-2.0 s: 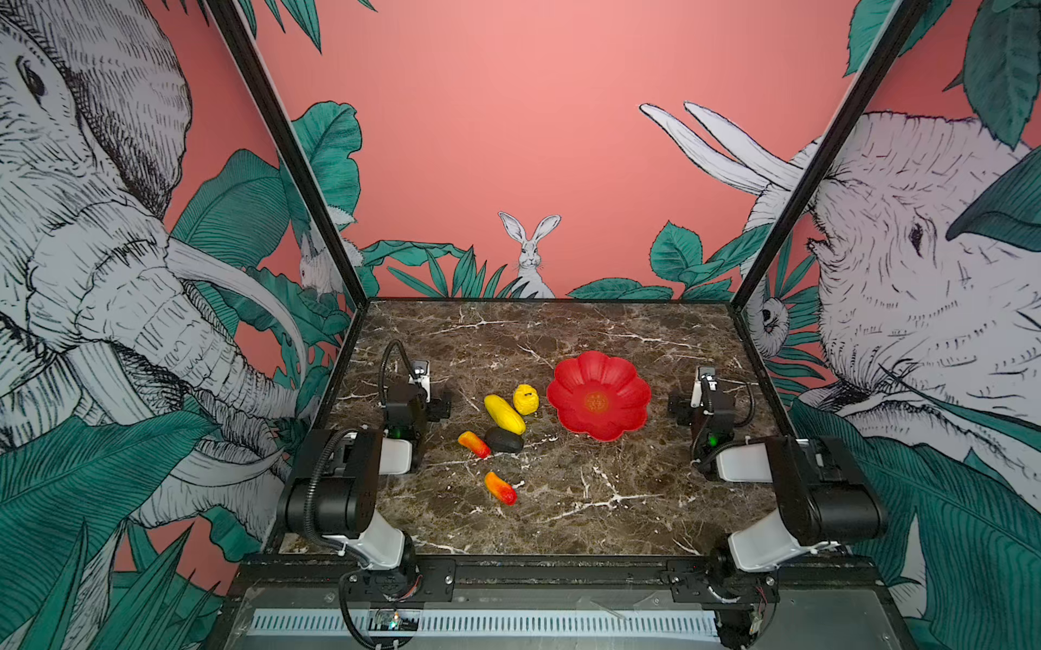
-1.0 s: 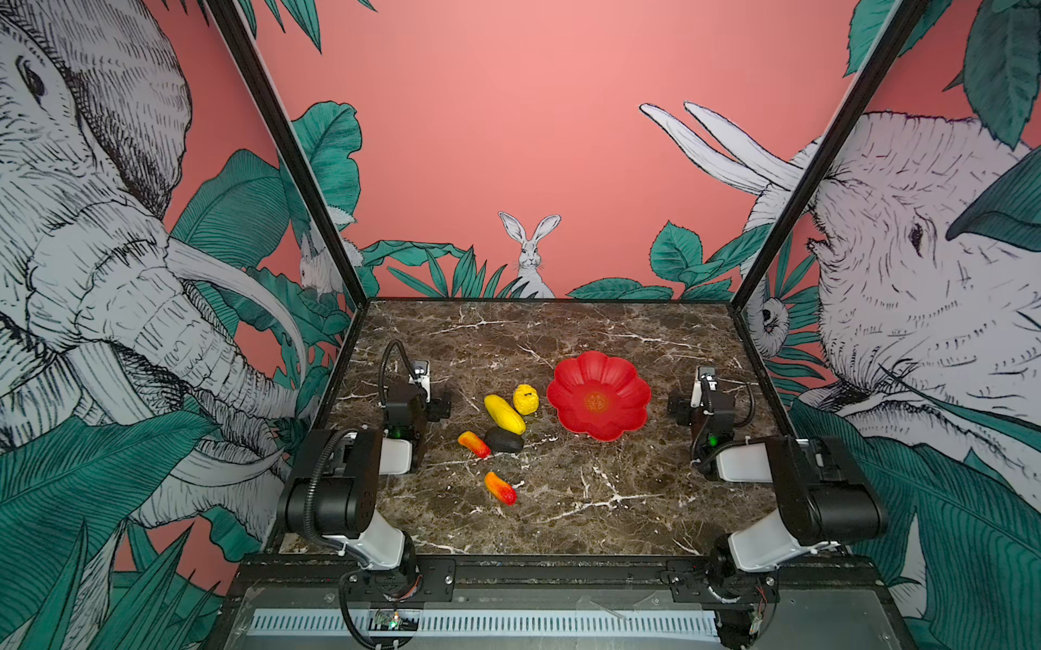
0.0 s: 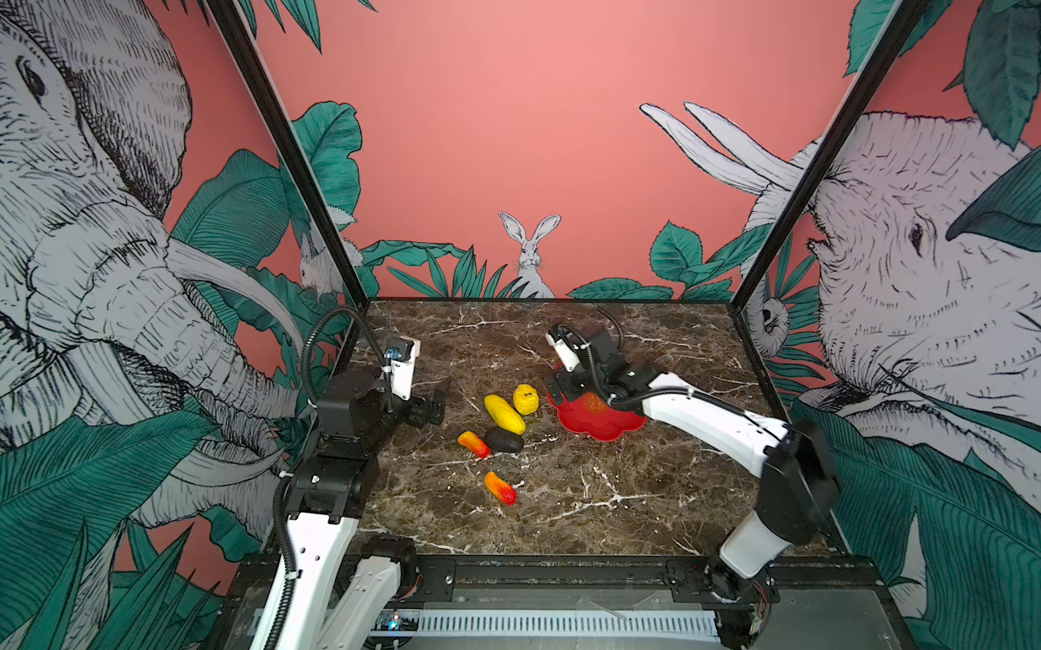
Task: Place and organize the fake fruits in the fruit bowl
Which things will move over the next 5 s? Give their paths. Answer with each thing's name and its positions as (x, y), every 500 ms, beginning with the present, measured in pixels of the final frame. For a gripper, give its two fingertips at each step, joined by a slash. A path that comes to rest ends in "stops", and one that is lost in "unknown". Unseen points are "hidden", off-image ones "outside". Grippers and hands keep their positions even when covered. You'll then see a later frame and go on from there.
round yellow fruit: (525, 398) (525, 398) hidden (527, 400) (600, 364) (600, 383) (599, 380) (599, 380) hidden (600, 379) (600, 379)
right gripper: (551, 405)/(542, 387) (528, 413)/(514, 396) (528, 410)/(513, 396) (532, 406)/(519, 392) (605, 375)/(595, 359) (602, 393)/(594, 377) (597, 388)/(587, 374) (587, 382)/(577, 365) (529, 404)/(516, 388) (503, 418)/(491, 401) (501, 421)/(505, 404)

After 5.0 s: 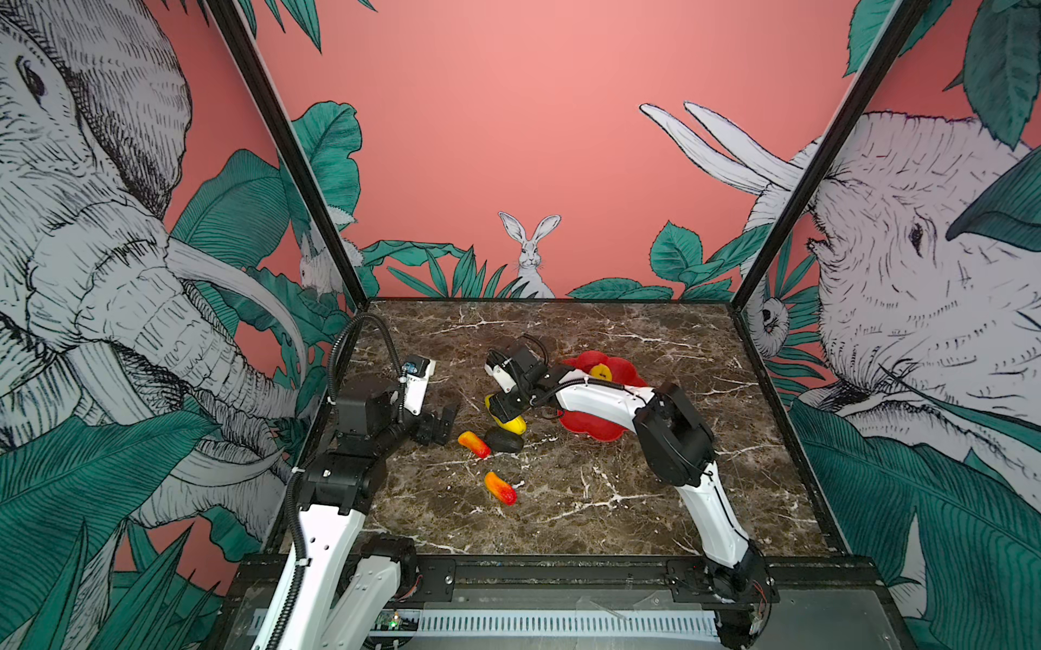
long yellow fruit: (506, 414) (511, 414) (590, 367) (629, 397) (631, 401) (627, 397) (623, 395) (617, 398) stops
right gripper: (501, 421)/(506, 405) (507, 421)/(514, 406) (590, 377)/(592, 361) (624, 403)/(628, 389) (626, 405)/(631, 392) (621, 401)/(627, 388) (616, 398)/(625, 387) (614, 399)/(621, 386) (603, 394)/(603, 377) (559, 417)/(550, 397) (504, 452)/(496, 431)

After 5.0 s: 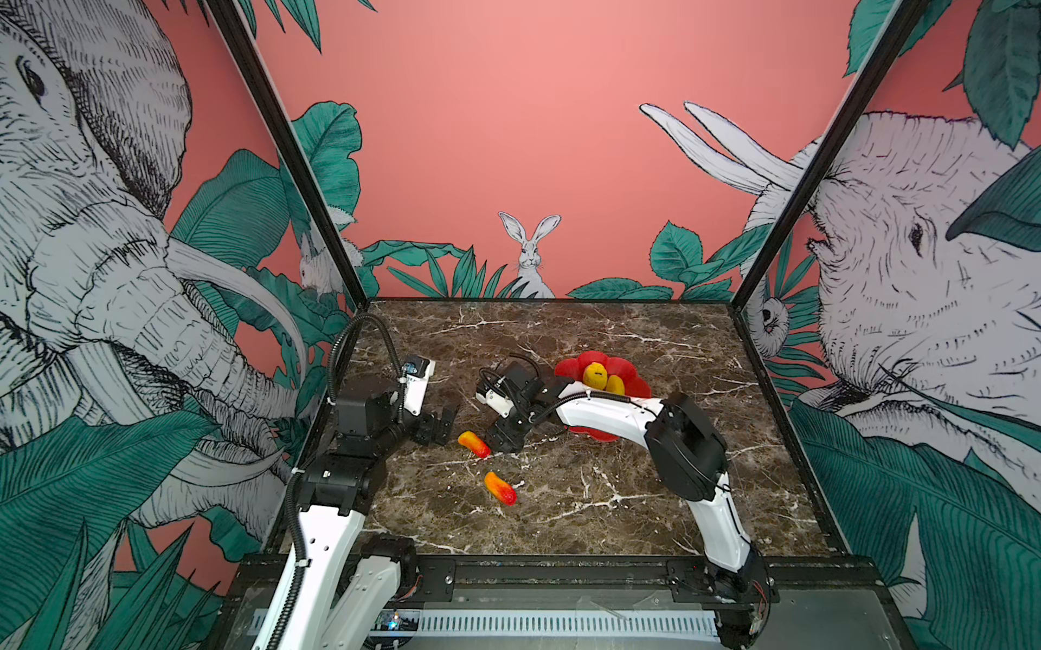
dark avocado: (504, 440) (516, 435) (566, 414) (590, 410) (592, 411) (592, 411) hidden (600, 408) (600, 408) (600, 408) hidden
red-orange mango: (473, 444) (473, 444) (473, 444) (473, 444) (473, 444) (473, 444) (473, 444) (473, 444) (474, 443) (479, 438) (516, 409)
right gripper: (504, 452)/(496, 431) (516, 445)/(511, 427) (567, 425)/(561, 406) (588, 419)/(583, 401) (589, 419)/(584, 401) (586, 419)/(579, 400) (556, 422)/(546, 402) (493, 456)/(480, 436) (480, 460)/(468, 440) (486, 451)/(478, 433) (523, 426)/(515, 408)

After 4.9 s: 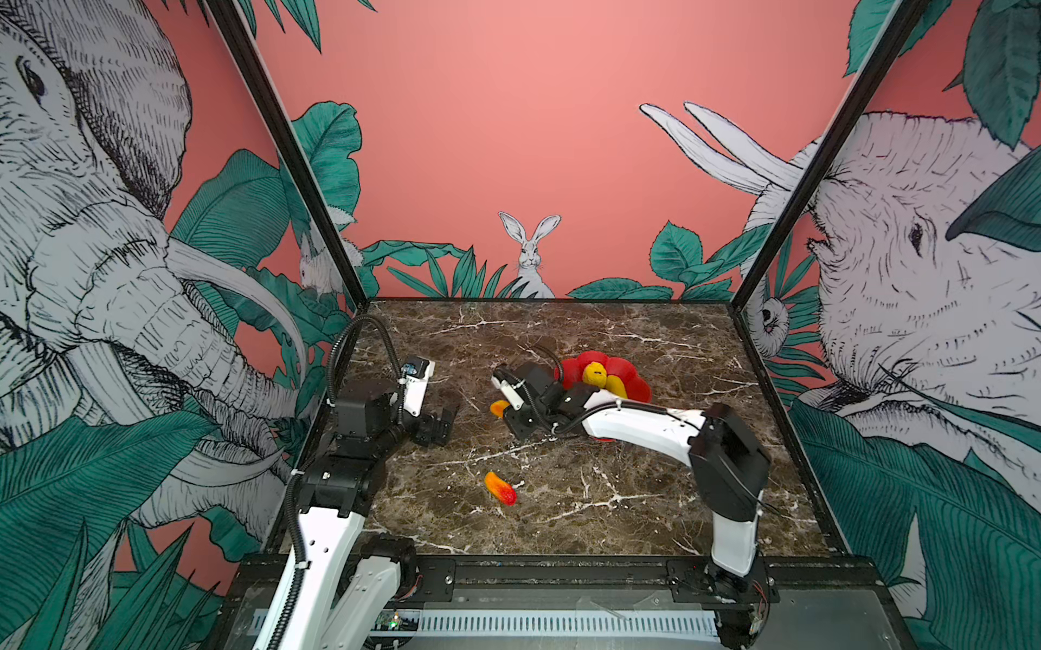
red-orange mango: (507, 411) (571, 396) hidden hidden hidden (581, 409) (581, 409) (581, 409) hidden hidden (581, 409)
red-orange mango: (499, 487) (499, 487) (499, 487) (499, 487) (499, 487) (499, 487) (500, 487) (503, 486) (542, 405) hidden hidden
right gripper: (516, 427)/(507, 409) (571, 416)/(566, 398) (575, 422)/(569, 403) (577, 426)/(569, 405) (547, 447)/(536, 426) (503, 493)/(488, 472) (497, 500)/(485, 481) (503, 496)/(494, 479) (547, 416)/(538, 398) (559, 408)/(554, 390) (566, 401)/(565, 383)

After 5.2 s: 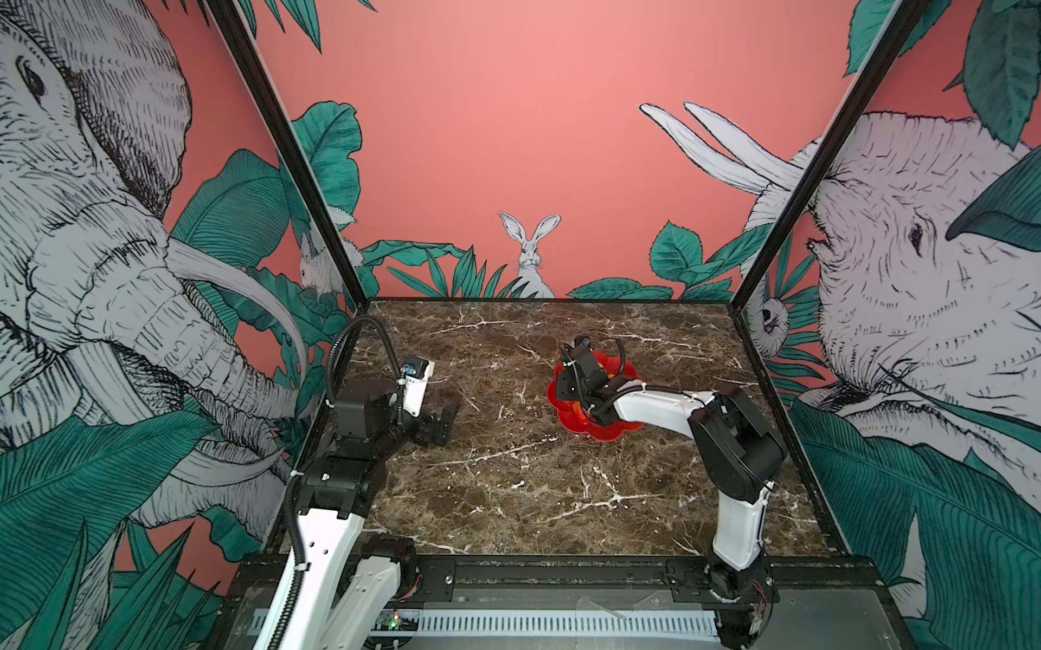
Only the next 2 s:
left gripper: (444, 440)/(452, 418) (445, 439)/(453, 417) (444, 433)/(449, 411) (440, 422)/(442, 404) (444, 417)/(445, 400)
right gripper: (564, 400)/(563, 382) (582, 398)/(576, 377) (639, 408)/(634, 389) (676, 434)/(674, 416) (669, 421)/(668, 403)

